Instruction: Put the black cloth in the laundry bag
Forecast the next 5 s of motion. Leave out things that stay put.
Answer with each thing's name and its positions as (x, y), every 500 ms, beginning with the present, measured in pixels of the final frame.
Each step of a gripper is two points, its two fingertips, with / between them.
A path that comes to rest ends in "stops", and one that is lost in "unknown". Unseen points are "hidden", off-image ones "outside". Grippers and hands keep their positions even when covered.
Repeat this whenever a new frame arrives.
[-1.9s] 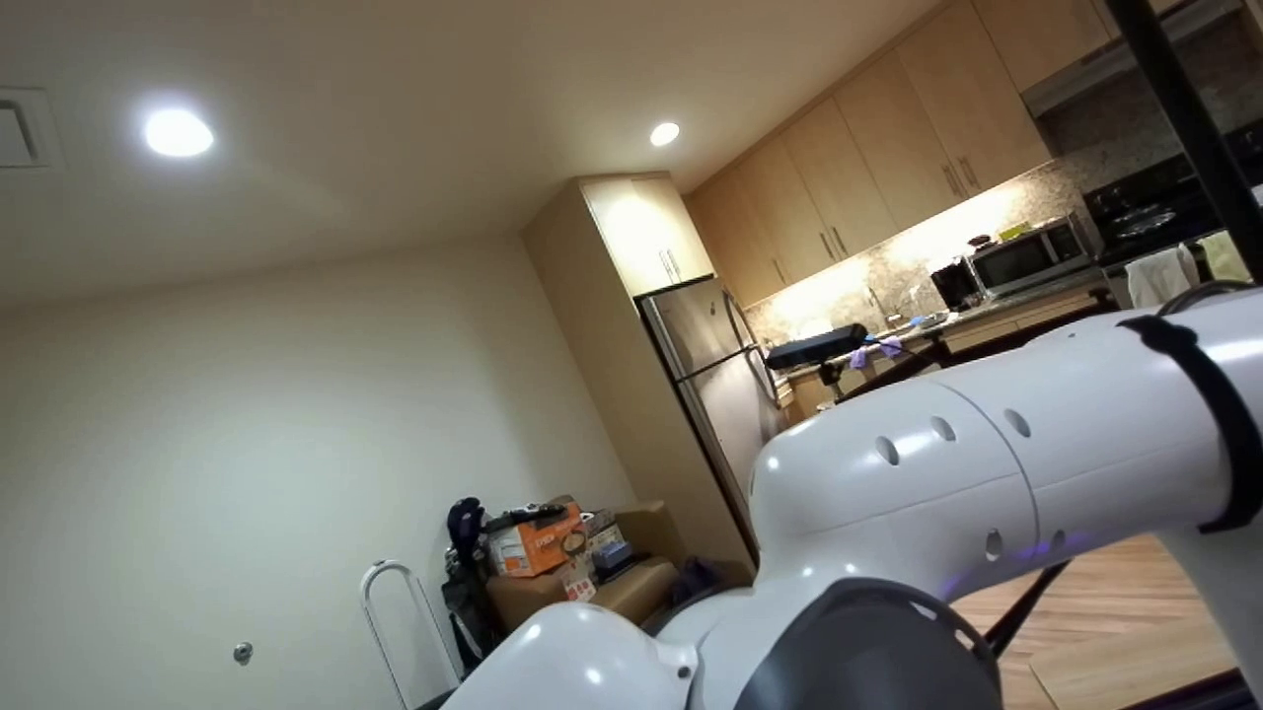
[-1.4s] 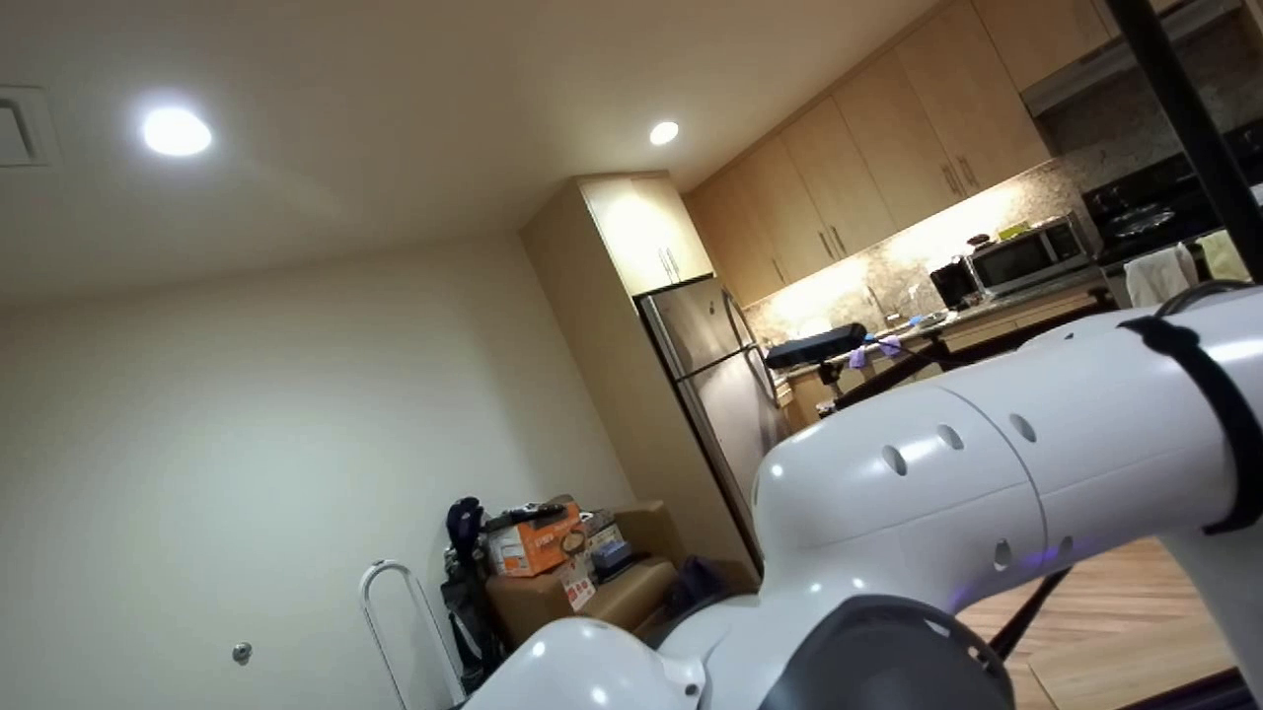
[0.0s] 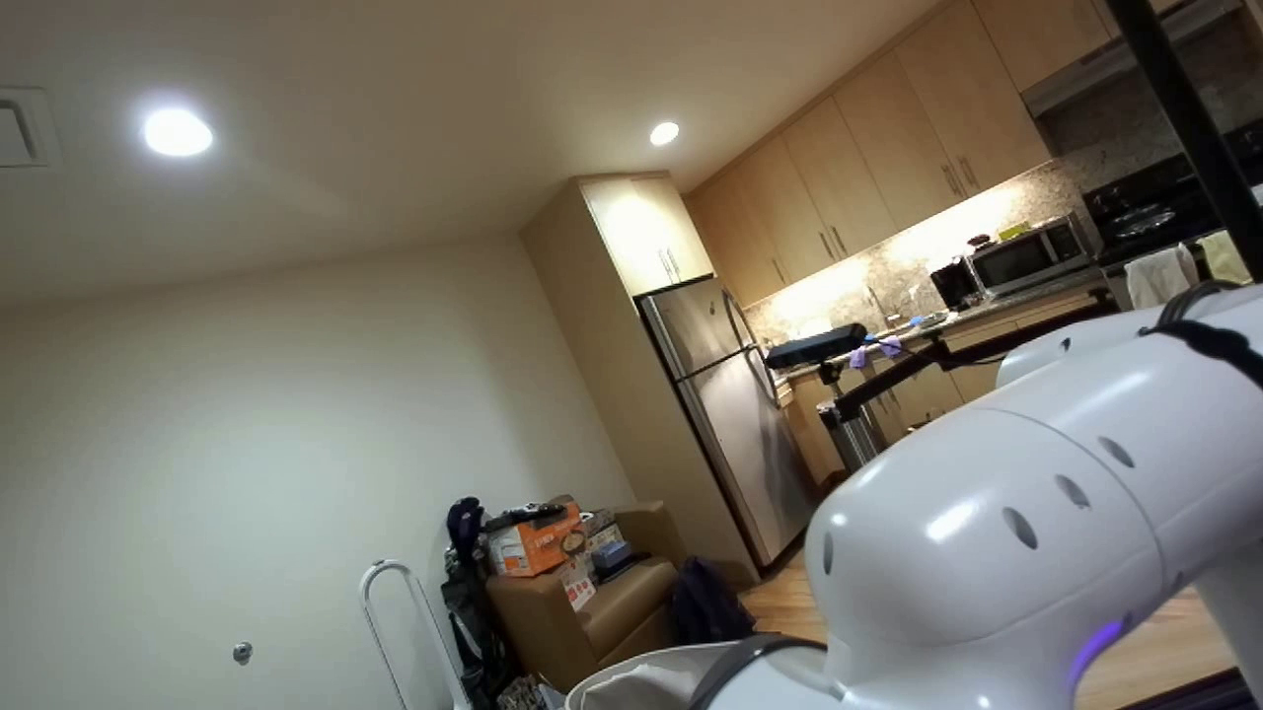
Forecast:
gripper: outside outside outside outside outside outside outside outside outside (289, 690)/(296, 691) outside

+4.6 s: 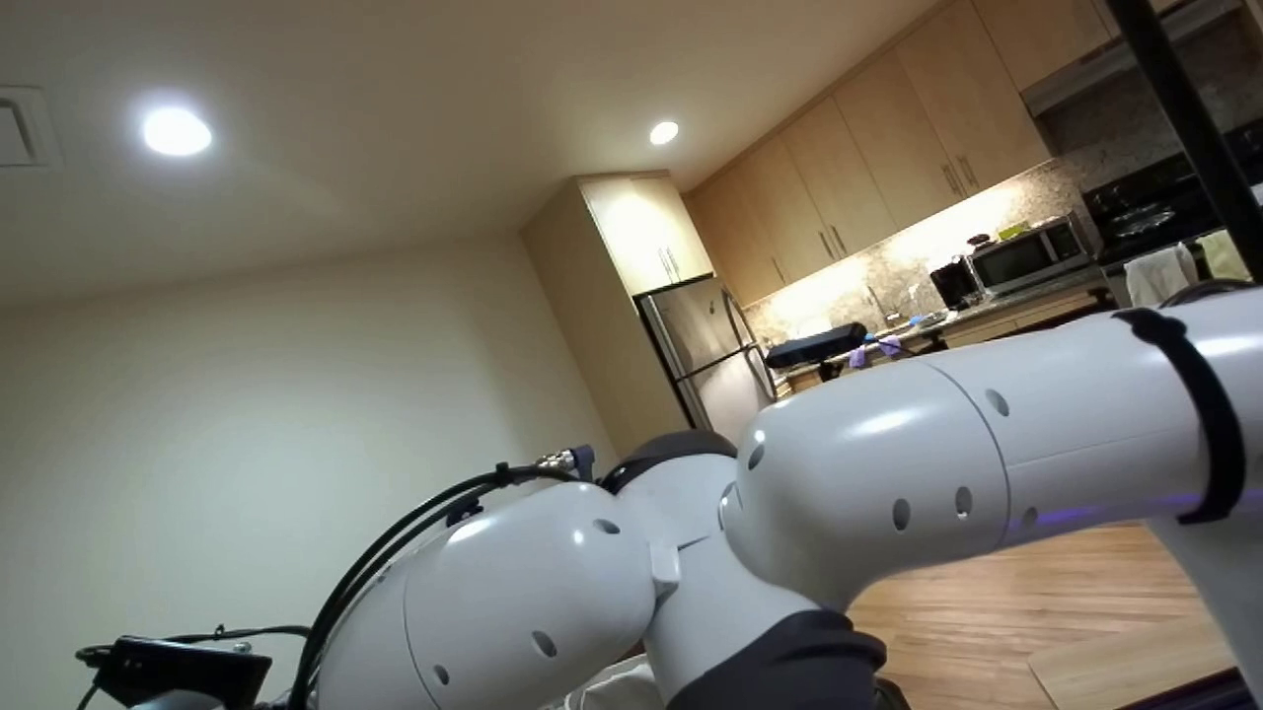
gripper: (292, 699)/(298, 701) outside outside outside outside outside outside outside outside outside outside

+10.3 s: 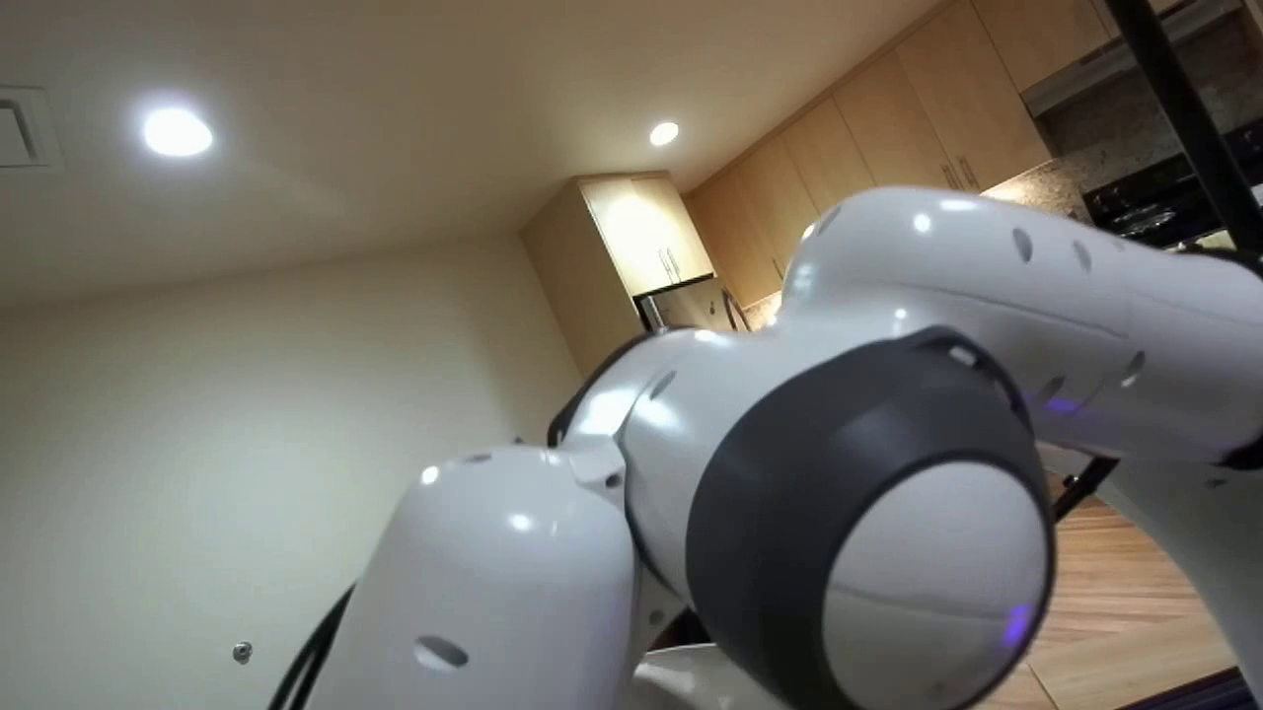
black cloth: hidden hidden hidden hidden hidden (335, 674) (479, 647) (564, 640) (547, 642) (597, 617) (612, 625)
gripper: outside outside outside (225, 689)/(212, 698) (241, 674)/(228, 682) (294, 576)/(283, 579) (439, 535)/(430, 535) (515, 556)/(507, 556) (512, 564)/(504, 563) (578, 522)/(572, 520) (575, 543)/(568, 541)

